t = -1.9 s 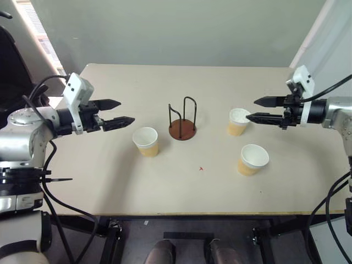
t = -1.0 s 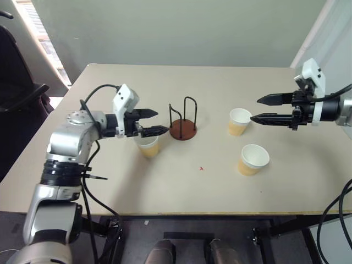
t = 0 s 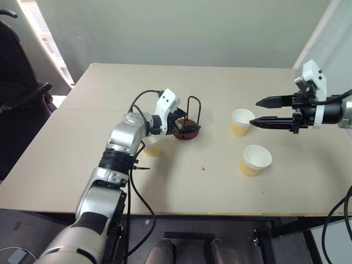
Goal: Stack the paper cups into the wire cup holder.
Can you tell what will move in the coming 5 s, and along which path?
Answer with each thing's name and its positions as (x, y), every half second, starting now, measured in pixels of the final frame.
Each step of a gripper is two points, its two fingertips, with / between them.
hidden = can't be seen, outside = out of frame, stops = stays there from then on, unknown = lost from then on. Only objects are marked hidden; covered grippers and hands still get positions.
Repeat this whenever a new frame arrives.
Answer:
wire cup holder with wooden base: (184, 120) (184, 120) (189, 127) (202, 142) (204, 152) stops
yellow paper cup: (240, 122) (240, 122) (240, 122) (240, 122) (240, 122) (240, 122) (240, 122) (240, 122) (240, 121) (238, 119) (217, 106)
left gripper: (188, 114)/(201, 127) (196, 114)/(208, 124) (203, 122)/(206, 126) (215, 140)/(216, 142) (215, 155)/(213, 166) (208, 151)/(205, 172) (188, 124)/(185, 149) (169, 115)/(169, 140) (159, 113)/(161, 139) (160, 112)/(162, 138) (163, 117)/(165, 142)
right gripper: (255, 104)/(249, 122) (254, 105)/(248, 123) (257, 109)/(251, 127) (269, 119)/(265, 139) (272, 122)/(268, 142) (272, 122)/(268, 142) (271, 110)/(267, 131) (255, 109)/(252, 128) (241, 114)/(241, 130) (240, 117)/(238, 125) (223, 109)/(220, 117)

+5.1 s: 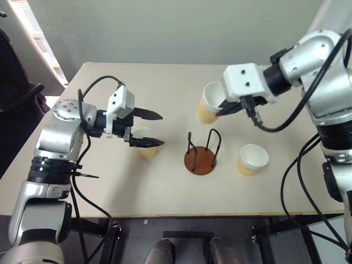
yellow paper cup: (211, 103) (208, 123) (201, 148) stops
yellow paper cup: (146, 142) (146, 142) (146, 142) (146, 142) (146, 142) (146, 142) (145, 140) (166, 117) (191, 112) (213, 122) (212, 124)
left gripper: (163, 118)/(165, 142) (166, 118)/(167, 142) (167, 117)/(168, 142) (154, 117)/(157, 141) (140, 130)/(140, 156) (143, 136)/(144, 160) (147, 140)/(148, 148) (164, 118)/(167, 124) (188, 113)/(191, 121) (210, 122)/(212, 130) (209, 124)/(210, 132)
right gripper: (218, 107)/(216, 115) (214, 128)/(213, 135) (203, 133)/(211, 148) (221, 106)/(221, 125) (228, 103)/(227, 122) (226, 106)/(226, 125) (227, 111)/(228, 131) (235, 114)/(237, 134) (246, 113)/(247, 133) (258, 111)/(257, 131) (263, 91)/(262, 114)

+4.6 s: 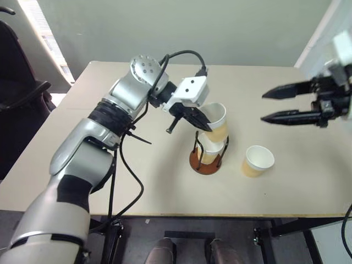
yellow paper cup: (214, 122) (212, 124) (210, 126) (209, 130) (211, 139) (210, 145) (210, 145) (208, 145) (204, 146) stops
yellow paper cup: (254, 160) (254, 160) (254, 160) (254, 160) (254, 160) (254, 160) (254, 160) (254, 153) (254, 140) (229, 120) (213, 119)
left gripper: (211, 123)/(212, 131) (208, 124)/(210, 133) (206, 125)/(208, 134) (206, 130)/(207, 139) (213, 129)/(208, 145) (205, 107)/(195, 134) (174, 97)/(170, 124) (160, 101)/(156, 128) (155, 107)/(149, 134) (155, 116)/(149, 142) (155, 120)/(149, 147)
right gripper: (262, 97)/(261, 119) (263, 90)/(262, 112) (264, 83)/(263, 106) (263, 83)/(262, 106) (262, 93)/(261, 115) (260, 120)/(259, 141) (257, 151)/(257, 170) (257, 153)/(256, 168) (258, 143)/(254, 152) (234, 125)/(231, 133) (219, 124)/(217, 132)

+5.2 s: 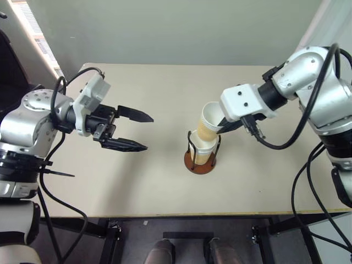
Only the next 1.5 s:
yellow paper cup: (212, 121) (210, 126) (210, 129) (211, 129)
right gripper: (218, 125)/(216, 134) (215, 130)/(213, 137) (215, 133)/(213, 141) (217, 133)/(215, 141)

